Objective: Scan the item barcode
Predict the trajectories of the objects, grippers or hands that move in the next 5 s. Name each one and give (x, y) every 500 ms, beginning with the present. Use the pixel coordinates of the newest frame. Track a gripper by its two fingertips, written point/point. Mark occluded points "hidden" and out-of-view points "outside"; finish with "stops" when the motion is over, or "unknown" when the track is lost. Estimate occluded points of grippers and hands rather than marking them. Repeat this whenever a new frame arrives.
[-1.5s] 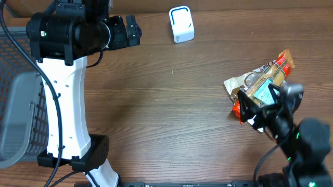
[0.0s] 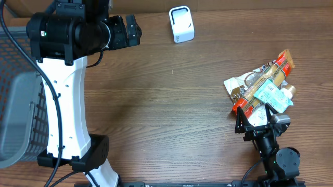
robot's left gripper: (106, 43)/(138, 36) (106, 43)/(138, 36) (111, 50)/(143, 44) (76, 86)/(112, 80) (89, 86)/(123, 90) (103, 104)/(132, 111) (105, 107)/(133, 114) stops

